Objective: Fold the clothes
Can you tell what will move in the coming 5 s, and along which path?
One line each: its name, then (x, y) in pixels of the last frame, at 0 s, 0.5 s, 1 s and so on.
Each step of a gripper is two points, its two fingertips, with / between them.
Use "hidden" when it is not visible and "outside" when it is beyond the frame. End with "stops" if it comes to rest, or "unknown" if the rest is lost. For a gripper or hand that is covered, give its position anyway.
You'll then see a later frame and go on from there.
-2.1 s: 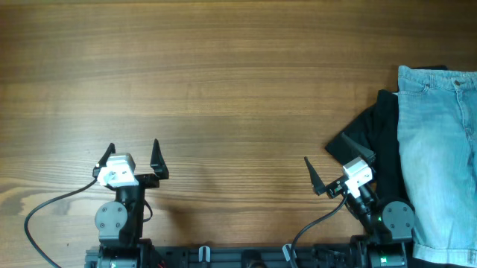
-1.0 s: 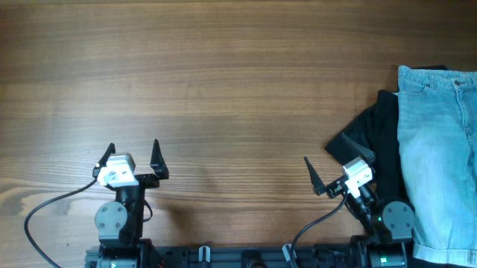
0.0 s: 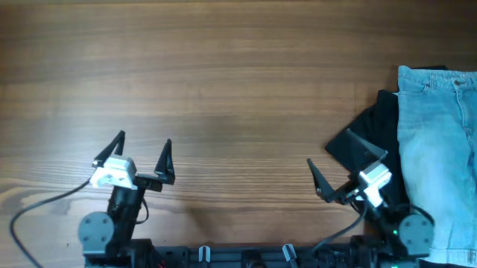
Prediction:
light blue denim shorts: (443, 164) (443, 164) (443, 164) (443, 164) (443, 164) (427, 160) (346, 141) (266, 123) (250, 119) (228, 117) (183, 112)
robot's left gripper: (124, 131)/(167, 139) (126, 95)/(168, 96) (143, 96)/(182, 100) (152, 104)/(187, 103) (152, 104)/(187, 103) (152, 104)/(187, 103) (122, 95)/(165, 98) (88, 115)/(135, 106) (157, 95)/(171, 89) (156, 92)/(156, 92) (82, 94)/(89, 87)
robot's right gripper: (309, 161)/(349, 134) (309, 94)/(344, 84) (359, 40)/(392, 55) (405, 76)/(424, 92) (400, 79)/(420, 90) (411, 88)/(413, 89) (316, 27)/(318, 26) (239, 74)/(270, 66) (290, 69)/(323, 70) (282, 79)/(312, 82) (273, 95)/(294, 97)

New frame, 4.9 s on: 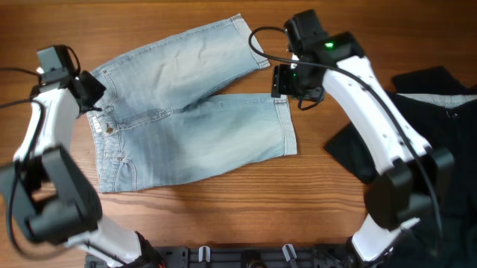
light blue denim shorts: (183, 112) (183, 112) (183, 112) (183, 112) (183, 112) (181, 109) (181, 109) (186, 110) (191, 111) (195, 112) (175, 112)
robot's left gripper: (89, 99)/(95, 93) (89, 130)/(99, 120) (91, 161)/(101, 150) (89, 190)/(97, 176) (86, 187)/(95, 172) (89, 189)/(101, 169) (108, 202)/(118, 181) (114, 188)/(114, 187) (101, 186)/(101, 186) (76, 175)/(76, 175) (68, 133)/(68, 132)
robot's right gripper: (276, 90)/(302, 93) (284, 91)/(294, 92) (304, 51)/(333, 54) (299, 120)/(324, 128) (279, 141)/(290, 144) (285, 123)/(287, 123) (287, 122)/(288, 123) (287, 123)/(288, 123) (305, 140)/(306, 140) (304, 93)/(306, 93) (271, 61)/(272, 62)

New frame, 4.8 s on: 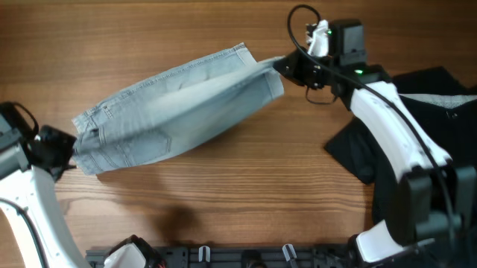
light blue denim shorts: (177, 112) (172, 112) (172, 112) (172, 112) (182, 120) (189, 125) (189, 125) (189, 125) (190, 125) (191, 125) (195, 128)
robot's left gripper: (64, 152)/(64, 152) (65, 134)/(67, 131) (76, 146)/(84, 135) (98, 155)/(105, 146) (97, 155)/(105, 146) (101, 150)/(106, 144) (102, 148)/(108, 141) (150, 128)/(151, 127) (183, 100)/(183, 100) (157, 112)/(157, 112) (110, 126)/(111, 125)
robot's right gripper: (277, 62)/(278, 63) (255, 46)/(272, 56) (266, 88)/(292, 97) (254, 89)/(273, 91) (274, 120)/(275, 120) (300, 111)/(300, 111) (262, 64)/(262, 64) (271, 113)/(273, 113) (272, 122)/(272, 122) (274, 131)/(275, 131) (275, 134)/(276, 134)

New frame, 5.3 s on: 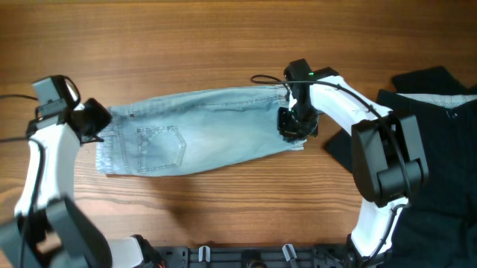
light blue denim shorts: (198, 130) (215, 131) (215, 131) (216, 132) (209, 131) (202, 126) (227, 126) (251, 125) (263, 127) (272, 131) (272, 132)
robot's left gripper: (98, 124)/(106, 116) (98, 136)/(115, 122) (117, 142)/(136, 130) (133, 141)/(138, 138) (120, 134)/(121, 133) (173, 89)/(174, 88) (213, 87)/(215, 86) (260, 98)/(261, 97) (283, 107)/(287, 105) (280, 110)/(295, 106) (235, 119)/(239, 119)
robot's right gripper: (287, 137)/(291, 138) (288, 107)/(299, 108) (261, 141)/(271, 140) (261, 141)/(271, 140) (263, 136)/(271, 135) (309, 106)/(317, 108) (292, 135)/(297, 137) (289, 135)/(294, 137) (288, 136)/(295, 139) (342, 113)/(354, 119) (303, 137)/(305, 137)

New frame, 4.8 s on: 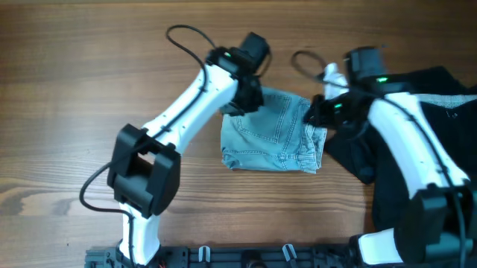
light blue denim shorts: (273, 131) (271, 132) (272, 133) (272, 134) (273, 133) (274, 133) (274, 133) (243, 114) stops
robot's left gripper: (244, 111)/(252, 109) (229, 145)/(232, 144) (190, 109)/(204, 104) (224, 127)/(244, 124) (235, 117)/(242, 114) (219, 101)/(223, 99) (231, 154)/(233, 154) (198, 100)/(202, 100) (166, 95)/(171, 94) (137, 90)/(148, 85) (187, 143)/(211, 123)
robot's right gripper: (305, 120)/(310, 121) (303, 139)/(305, 140) (300, 134)/(308, 136) (294, 142)/(309, 147) (290, 146)/(305, 151) (301, 120)/(312, 122) (307, 117)/(316, 120) (289, 117)/(296, 118) (283, 104)/(298, 102) (282, 134)/(283, 135) (283, 134)/(284, 134)

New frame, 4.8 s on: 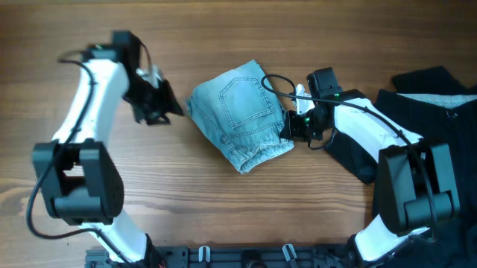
light blue denim shorts: (241, 115) (244, 116) (217, 104) (168, 85) (113, 76) stops
robot's left gripper: (171, 121)/(184, 114) (212, 142)/(231, 119) (227, 135)/(229, 133) (138, 79)/(139, 79) (108, 107)/(119, 81) (85, 109)/(118, 88) (67, 129)/(119, 121) stops
robot's right gripper: (283, 134)/(284, 134) (283, 134)/(284, 134) (285, 138)/(285, 138) (296, 110)/(297, 110) (296, 110)/(298, 110) (296, 93)/(303, 92) (322, 120)/(364, 109) (333, 118)/(372, 124) (335, 115)/(388, 98) (326, 146)/(371, 134) (319, 147)/(360, 135)

